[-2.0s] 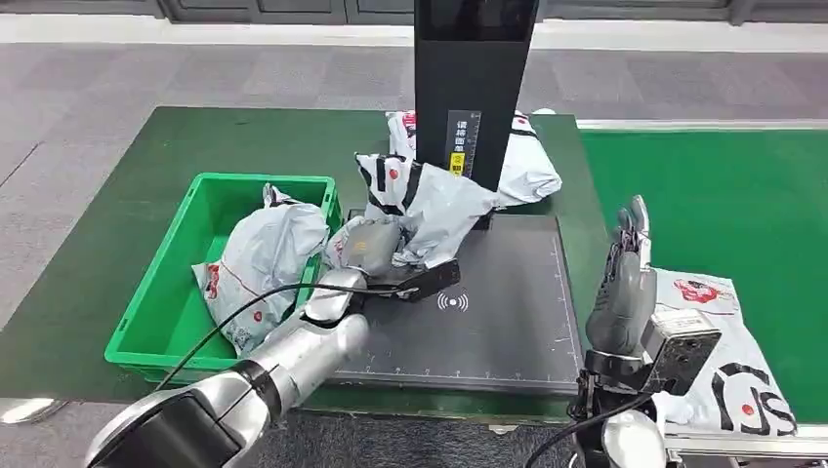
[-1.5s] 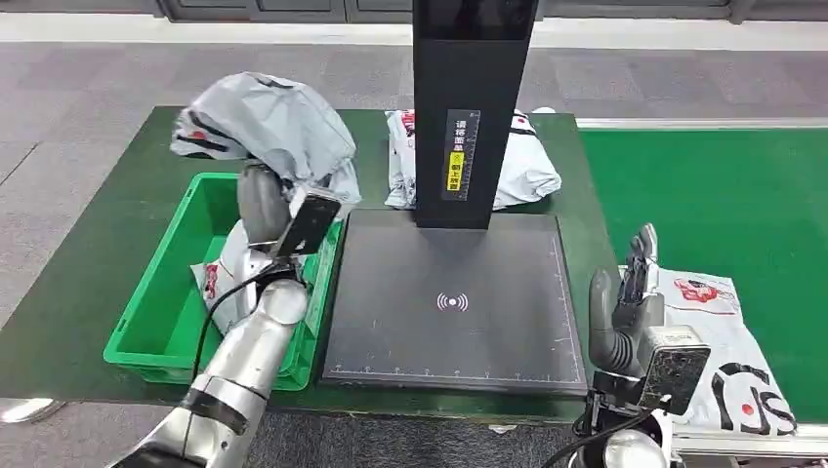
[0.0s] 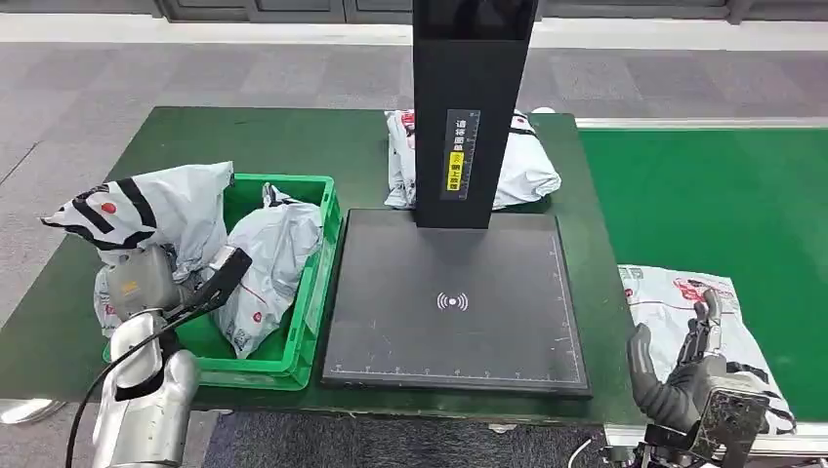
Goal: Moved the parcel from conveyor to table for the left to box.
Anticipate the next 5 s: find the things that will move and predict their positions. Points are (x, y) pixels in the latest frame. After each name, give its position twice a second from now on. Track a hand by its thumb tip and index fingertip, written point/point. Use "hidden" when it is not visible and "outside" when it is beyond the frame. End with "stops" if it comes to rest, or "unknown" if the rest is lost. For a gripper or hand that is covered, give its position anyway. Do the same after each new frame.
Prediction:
white printed parcel bag: (153, 233) (153, 233) (153, 233) (232, 228) (310, 222) (315, 232) (322, 242) (323, 242) (322, 248) (309, 248) (287, 242)
left robot hand: (189, 264)/(166, 243) (189, 264)/(166, 243) (189, 264)/(166, 243) (233, 258)/(217, 215) (277, 252)/(268, 186) (275, 252)/(268, 186) (273, 252)/(268, 186) (273, 252)/(268, 186) (287, 297)/(290, 237) (294, 314)/(301, 261) (288, 295)/(292, 254)
right robot hand: (640, 326)/(710, 291) (642, 326)/(712, 291) (643, 326)/(712, 291) (646, 331)/(715, 297) (649, 336)/(719, 303) (649, 336)/(719, 303) (649, 336)/(719, 303) (649, 336)/(719, 303) (658, 329)/(727, 295) stops

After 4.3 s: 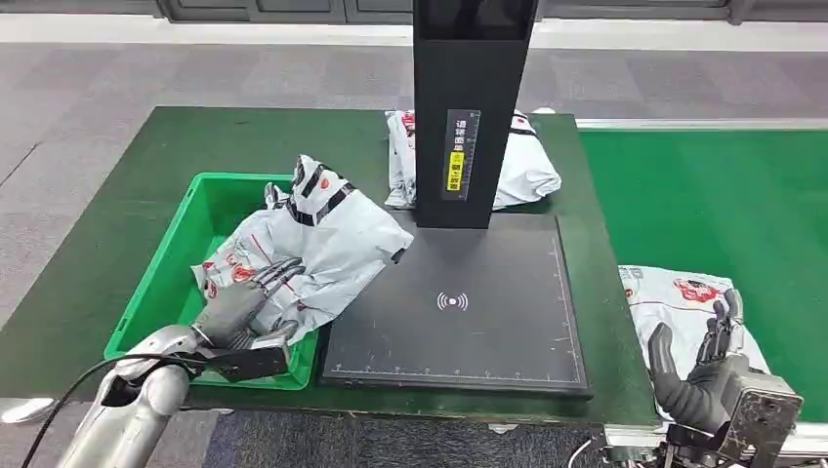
white printed parcel bag: (321, 252) (292, 242) (278, 243) (206, 265) (159, 270) (155, 256) (151, 242) stops
crumpled white parcel bag: (263, 266) (263, 266) (263, 269) (247, 275) (232, 279) (225, 282) stops
green plastic crate: (228, 278) (230, 278) (232, 278) (215, 286) (198, 292) (190, 294) stops
left robot hand: (295, 325)/(304, 268) (292, 297)/(298, 252) (282, 291)/(285, 256) (219, 299)/(206, 270) (186, 290)/(161, 258) (193, 261)/(159, 219) (199, 232)/(157, 181) (217, 237)/(172, 176) (252, 262)/(212, 190) (276, 261)/(232, 194) (282, 256)/(239, 191)
right robot hand: (662, 325)/(732, 291) (661, 328)/(730, 295) (660, 328)/(731, 295) (654, 331)/(723, 298) (650, 331)/(720, 298) (652, 331)/(722, 299) (653, 331)/(725, 300) (682, 328)/(736, 294) (728, 323)/(753, 284) (699, 344)/(714, 310) (664, 341)/(681, 317)

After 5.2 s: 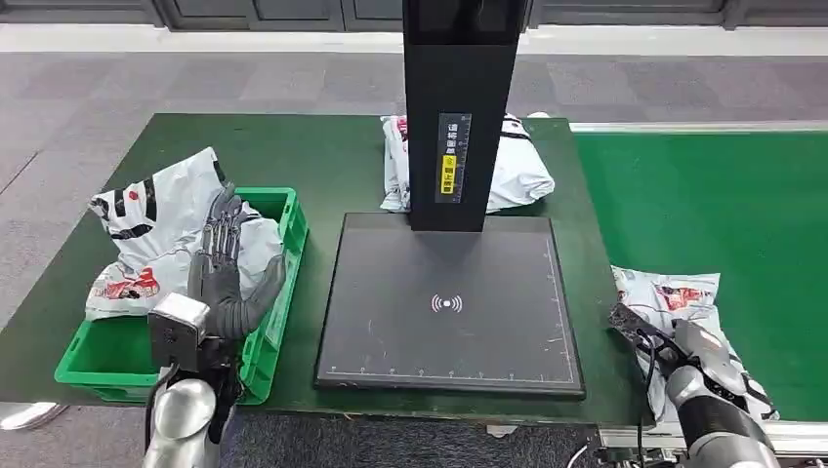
white printed parcel bag: (692, 346) (688, 346) (637, 287) (573, 239) (476, 242) (422, 264) (368, 286) (347, 295) (347, 295) (372, 298) (396, 301)
left robot hand: (279, 255)/(237, 191) (267, 257)/(221, 189) (268, 254)/(221, 187) (269, 251)/(220, 186) (270, 254)/(222, 190) (269, 258)/(221, 194) (268, 262)/(220, 199) (260, 265)/(212, 203) (298, 295)/(253, 240) (388, 330)/(378, 283) (431, 340)/(443, 304)
right robot hand: (665, 341)/(681, 319) (664, 325)/(688, 305) (631, 281)/(655, 263) (585, 240)/(609, 225) (493, 223)/(516, 207) (441, 239)/(450, 219) (389, 255)/(385, 232) (384, 260)/(392, 230) (468, 225)/(499, 175) (539, 216)/(599, 154) (558, 231)/(632, 168)

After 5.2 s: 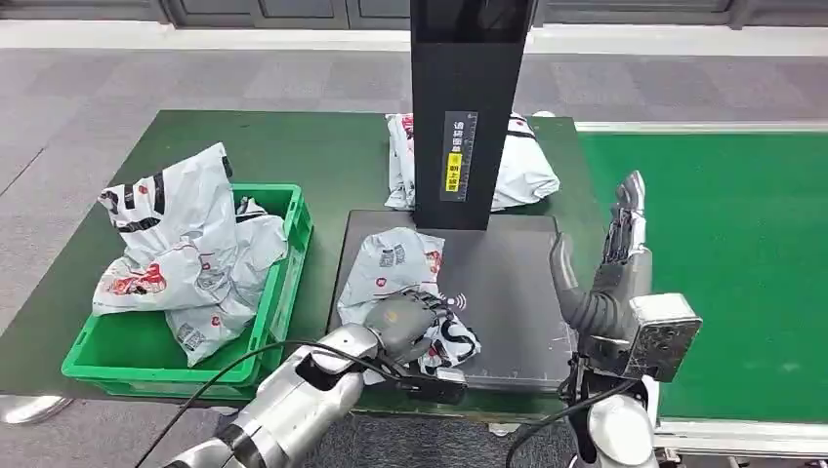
white printed parcel bag: (401, 303) (351, 287) (298, 222) (273, 228) (320, 274) (333, 283) (339, 291) (365, 321) (364, 321) (363, 321) (363, 311)
left robot hand: (433, 339)/(445, 308) (398, 302)/(406, 273) (295, 218)/(276, 193) (232, 168)/(202, 169) (148, 147)/(118, 161) (94, 143)/(69, 151) (227, 219)/(206, 185) (310, 238)/(295, 177) (331, 266)/(326, 215) (353, 294)/(357, 253) (368, 309)/(378, 274)
right robot hand: (560, 235)/(635, 172) (583, 261)/(652, 208) (601, 275)/(671, 230) (604, 279)/(674, 236) (603, 294)/(672, 252) (605, 304)/(671, 268) (599, 309)/(661, 269) (600, 310)/(662, 268) (598, 311)/(658, 267) stops

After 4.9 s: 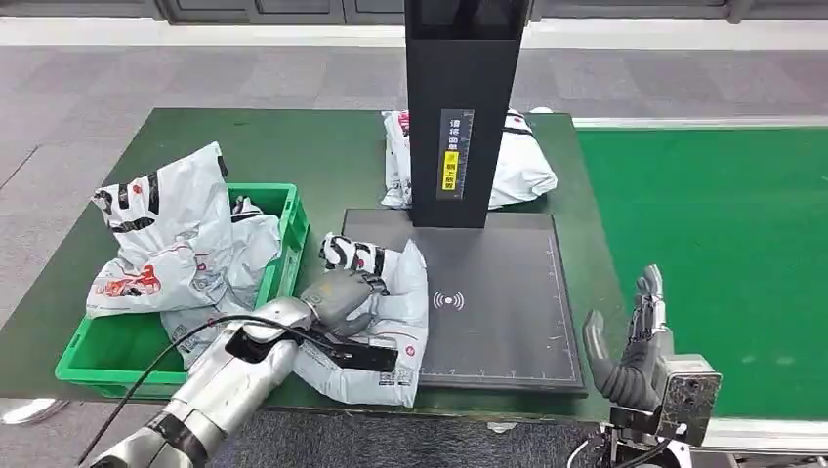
white printed parcel bag: (362, 321) (364, 273) (340, 225) (218, 172) (111, 177) (165, 207) (249, 213) (329, 203) (336, 198) stops
left robot hand: (370, 317)/(382, 283) (360, 276)/(365, 239) (328, 239)/(322, 199) (206, 220)/(174, 171) (86, 227)/(44, 193) (178, 229)/(147, 201) (263, 242)/(247, 212) (263, 217)/(242, 185) (220, 203)/(188, 175) (240, 191)/(204, 152) (258, 169)/(230, 107)
right robot hand: (594, 312)/(652, 266) (602, 316)/(664, 275) (611, 320)/(675, 283) (619, 325)/(684, 291) (626, 327)/(691, 296) (611, 327)/(671, 289) (608, 323)/(666, 282) (611, 327)/(669, 288) (616, 331)/(675, 295) stops

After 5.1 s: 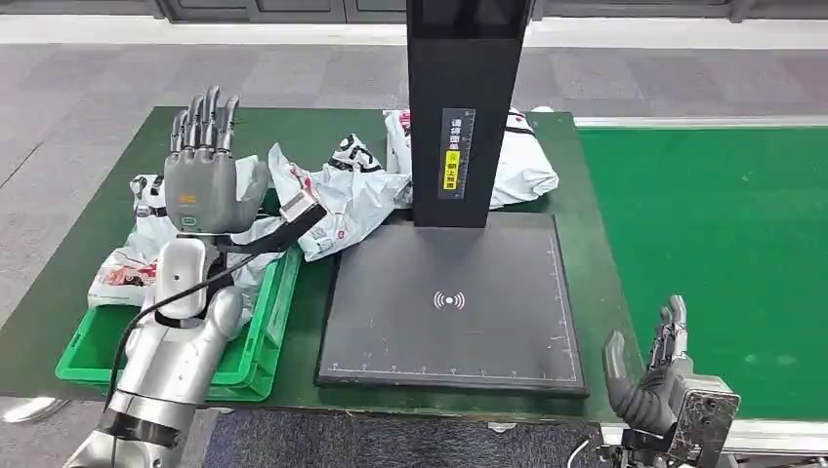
white printed parcel bag: (179, 234) (179, 234) (179, 234) (171, 236) (158, 238) stops
white printed parcel bag: (336, 198) (336, 198) (336, 198) (320, 190) (298, 179) (305, 179) (323, 187) (323, 187) (323, 187) (323, 187) (310, 187)
crumpled white parcel bag: (226, 282) (226, 282) (226, 282) (218, 281) (209, 281) stops
left robot hand: (261, 164)/(235, 97) (349, 220)/(361, 151) (369, 262)/(389, 229) (337, 251)/(338, 227) (322, 228)/(314, 205) (333, 207)/(324, 178) (354, 188)/(348, 148) (361, 173)/(354, 131) (364, 213)/(357, 156) (358, 224)/(340, 185) (314, 226)/(298, 195)
right robot hand: (616, 332)/(675, 296) (613, 322)/(673, 284) (612, 315)/(670, 278) (616, 316)/(677, 280) (618, 317)/(681, 283) (617, 316)/(679, 284) (615, 313)/(676, 281) (613, 310)/(673, 278) (603, 296)/(661, 262) (594, 292)/(647, 259) (576, 290)/(626, 256)

